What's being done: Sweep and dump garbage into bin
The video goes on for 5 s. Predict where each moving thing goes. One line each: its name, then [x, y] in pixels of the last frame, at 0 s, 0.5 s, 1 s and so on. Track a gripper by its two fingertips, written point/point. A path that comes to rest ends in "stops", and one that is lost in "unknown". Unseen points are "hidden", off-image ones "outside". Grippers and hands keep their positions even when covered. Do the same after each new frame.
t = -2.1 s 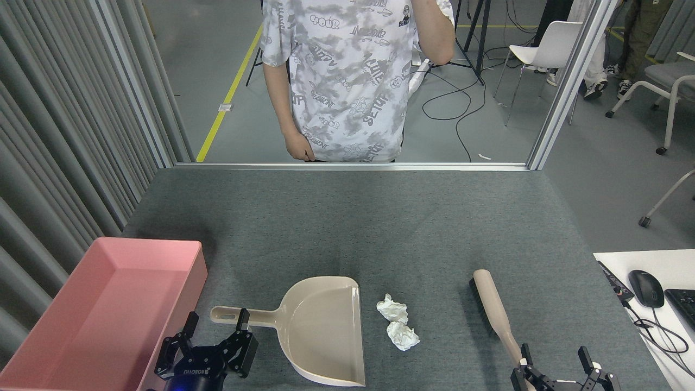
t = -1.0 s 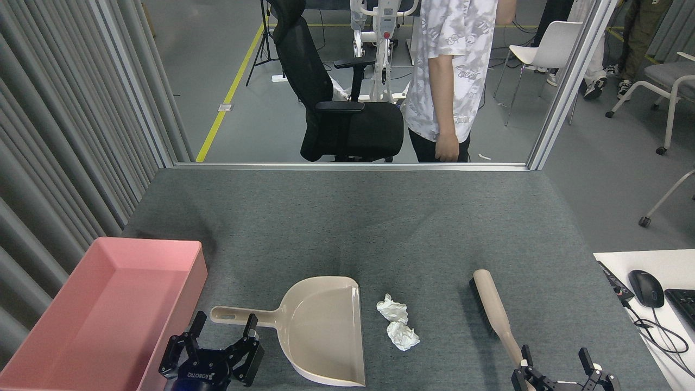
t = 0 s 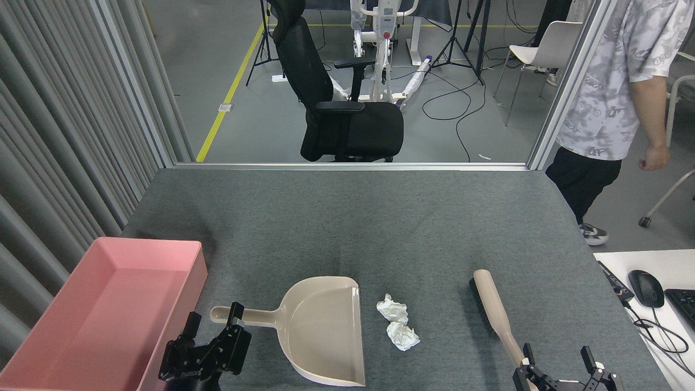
robot's left gripper: [206, 314]/[243, 306] [215, 325]/[228, 307] [224, 342]/[230, 323] [233, 351]/[240, 333] [235, 344]/[241, 325] [236, 338]/[242, 319] [235, 327]/[241, 308] [233, 316]/[239, 296] [235, 303]/[240, 292] [239, 297]/[242, 292] [239, 298]/[243, 292]
robot's right gripper: [578, 344]/[525, 343] [584, 348]/[531, 346] [585, 354]/[531, 351] [579, 362]/[526, 358] [564, 365]/[513, 360] [548, 363]/[498, 358] [541, 363]/[493, 358] [542, 363]/[493, 358] [542, 363]/[493, 358] [542, 363]/[494, 359] [523, 359]/[502, 358]

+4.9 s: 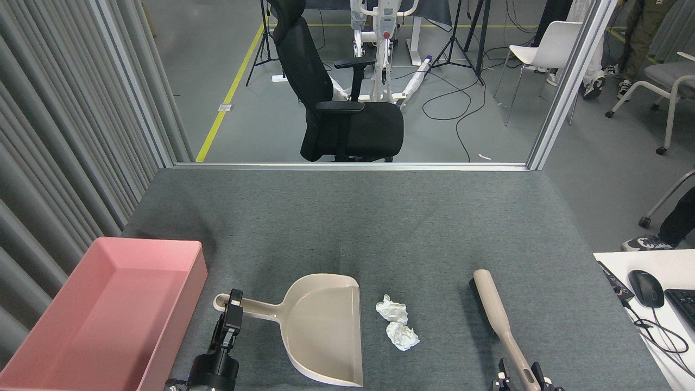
beige hand brush: [500, 324] [495, 324] [483, 329] [435, 339] [368, 335] [330, 314] [424, 299] [501, 309] [527, 313] [526, 319] [526, 320]
crumpled white paper ball: [392, 310] [392, 310] [392, 310] [388, 310] [350, 311] [309, 314] stops
crumpled white paper ball: [403, 336] [403, 336] [403, 336] [397, 335] [336, 328] [306, 339] [314, 344] stops
robot's right gripper: [527, 359]/[502, 357] [510, 359]/[506, 359] [502, 373]/[502, 373] [459, 387]/[459, 387] [386, 377]/[386, 377] [350, 362]/[350, 362] [436, 338]/[436, 338] [528, 345]/[528, 345] [545, 347]/[544, 347] [570, 357]/[525, 354] [575, 383]/[530, 384]

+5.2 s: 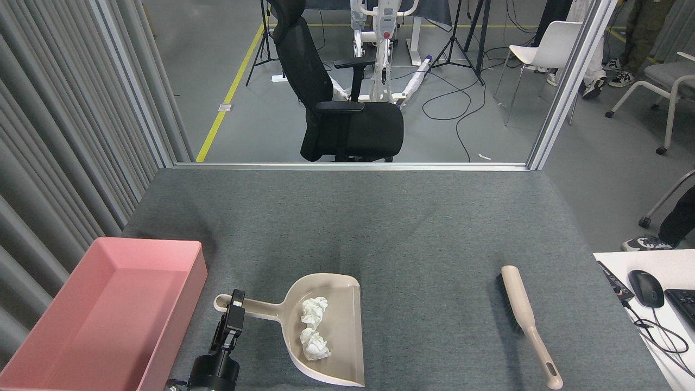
beige dustpan: [313, 326] [312, 325] [306, 311] [279, 293] [246, 275] [159, 254] [75, 238] [30, 235] [45, 235] [151, 247] [285, 311]
crumpled white paper ball: [313, 312] [314, 311] [309, 296] [285, 279] [256, 263] [172, 244] [94, 233] [82, 258] [150, 320] stops
crumpled white paper ball: [314, 344] [315, 343] [310, 331] [285, 315] [255, 299] [174, 282] [99, 273] [89, 295] [149, 341] stops
robot's left gripper: [241, 298]/[245, 292] [241, 295]/[243, 292] [232, 279]/[233, 277] [213, 269]/[213, 267] [163, 251]/[163, 248] [62, 229]/[60, 224] outside outside outside [53, 193]/[52, 189] [213, 265]/[214, 261]

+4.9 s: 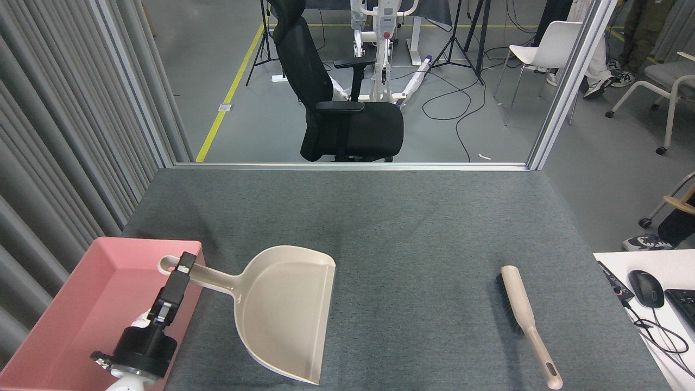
beige dustpan: [274, 308] [326, 320] [336, 320] [342, 312] [356, 324] [354, 328] [352, 330] [352, 328] [351, 331] stops
robot's left gripper: [194, 260]/[196, 256] [263, 278]/[266, 274] [266, 276]/[269, 272] [268, 272]/[271, 266] [289, 282]/[296, 274] [273, 293]/[290, 272] [272, 297]/[298, 282] [272, 289]/[312, 290] [266, 296]/[310, 306] [260, 297]/[304, 310] [215, 304]/[262, 320]

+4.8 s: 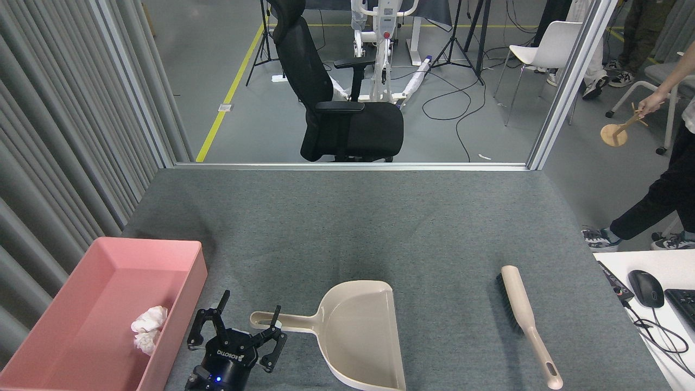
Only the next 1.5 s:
robot's left gripper: [239, 295]/[285, 310] [202, 321]/[252, 335] [195, 330]/[246, 342] [198, 330]/[249, 341]
robot's right gripper: outside [669, 376]/[616, 373] [569, 345]/[523, 347] [539, 352]/[491, 353]

